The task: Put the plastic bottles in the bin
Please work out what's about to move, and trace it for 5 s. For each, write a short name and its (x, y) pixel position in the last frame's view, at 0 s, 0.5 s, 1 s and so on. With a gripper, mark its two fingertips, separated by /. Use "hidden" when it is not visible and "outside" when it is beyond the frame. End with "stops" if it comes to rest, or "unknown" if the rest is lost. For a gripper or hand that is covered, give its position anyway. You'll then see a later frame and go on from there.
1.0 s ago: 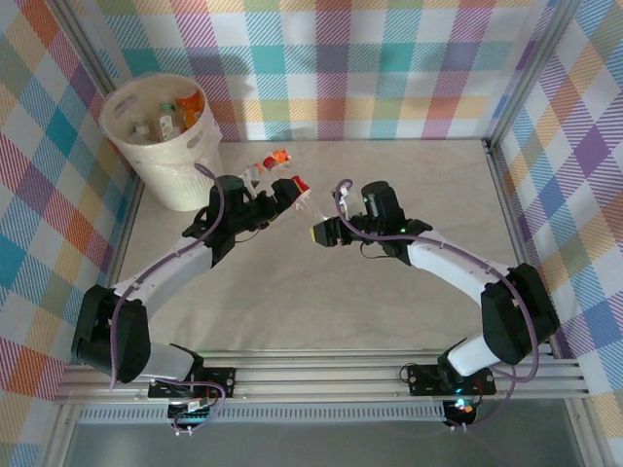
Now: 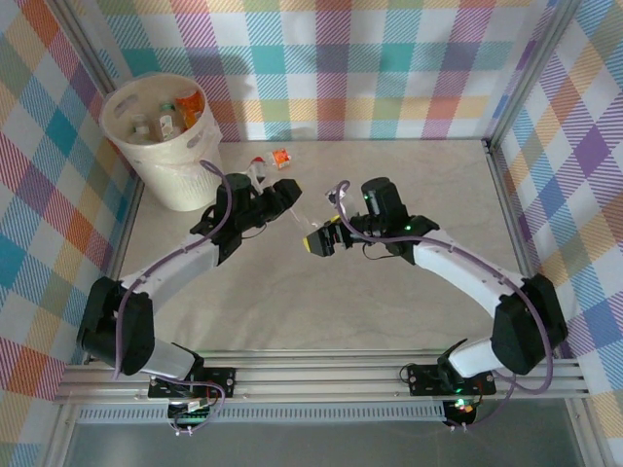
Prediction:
clear bottle with red label and cap: (287, 201) (265, 194) (189, 131) (146, 91) (151, 102) (157, 108) (161, 109) (162, 110) stops
robot's left gripper: (290, 197)/(301, 188) (261, 186)/(277, 179) (174, 121)/(199, 113) (125, 81)/(150, 73) (132, 101)/(153, 89) (132, 100)/(160, 77) (181, 107)/(215, 91) (260, 138)/(293, 136) (277, 132)/(308, 132) (263, 143)/(290, 148) (269, 159)/(289, 163)
robot's right gripper: (305, 240)/(325, 226) (328, 224)/(356, 205) (330, 221)/(360, 203) (330, 220)/(360, 203) (331, 221)/(361, 205) (333, 219)/(364, 204) (339, 210)/(373, 203) (346, 211)/(379, 209) (350, 212)/(385, 209) (355, 209)/(391, 203) (365, 211)/(402, 207)

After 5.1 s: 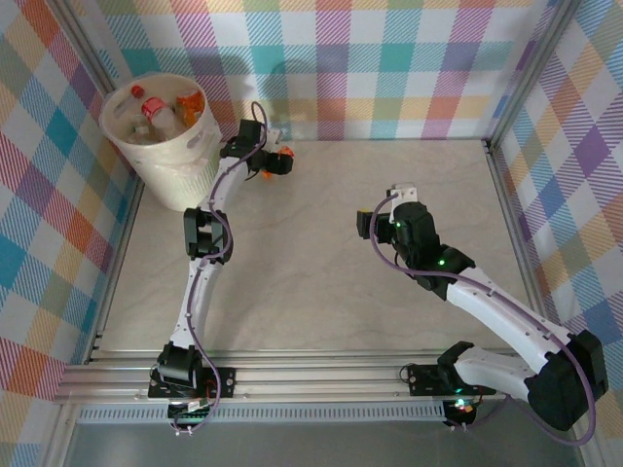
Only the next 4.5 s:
clear bottle with orange label and cap: (279, 159) (284, 161) (292, 159) (235, 113) (154, 87) (132, 112) (135, 121) (136, 126) stops
robot's left gripper: (271, 160)/(289, 164) (275, 165)/(287, 167) (279, 167)/(292, 169) (217, 124)/(233, 124) (141, 109)/(156, 102) (122, 119)/(136, 103) (124, 127)/(147, 96) (129, 148)/(157, 121) (157, 249)/(186, 228) (173, 248)/(204, 235)
robot's right gripper: (365, 211)/(402, 207) (365, 212)/(402, 208) (349, 209)/(383, 203) (346, 205)/(379, 199) (351, 207)/(384, 202) (353, 211)/(387, 205) (355, 211)/(389, 206) (398, 211)/(435, 215) (428, 232)/(462, 238) (408, 230)/(439, 230)

